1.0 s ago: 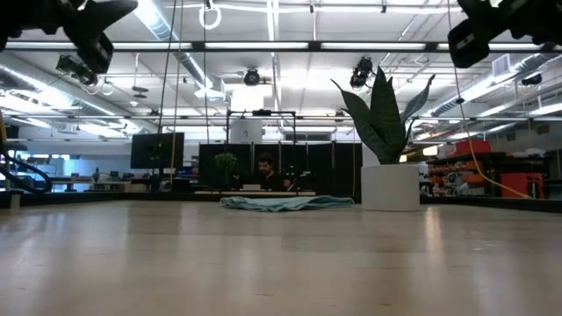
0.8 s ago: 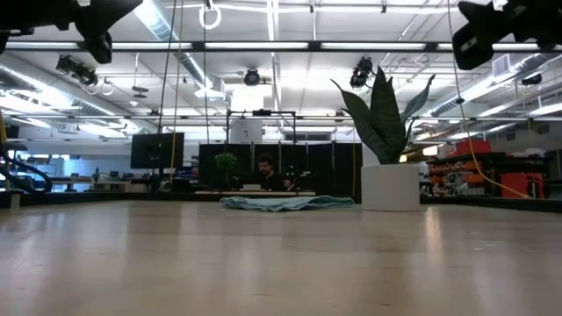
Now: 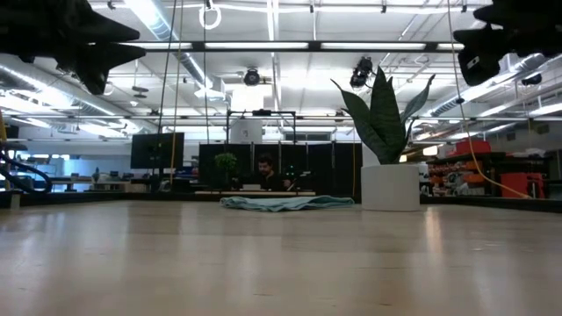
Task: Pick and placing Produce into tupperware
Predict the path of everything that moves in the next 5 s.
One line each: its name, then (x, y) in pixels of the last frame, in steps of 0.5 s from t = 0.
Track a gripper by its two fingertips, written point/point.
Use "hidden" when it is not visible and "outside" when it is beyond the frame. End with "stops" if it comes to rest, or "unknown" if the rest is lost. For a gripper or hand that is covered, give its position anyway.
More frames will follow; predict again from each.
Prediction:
robot's left gripper: (151, 51)/(146, 36) (154, 59)/(149, 45) (154, 71)/(149, 56) (152, 92)/(147, 81) stops
robot's right gripper: (477, 10)/(455, 31) (473, 27)/(451, 46) (468, 52)/(448, 72) (450, 104)/(439, 118) stops

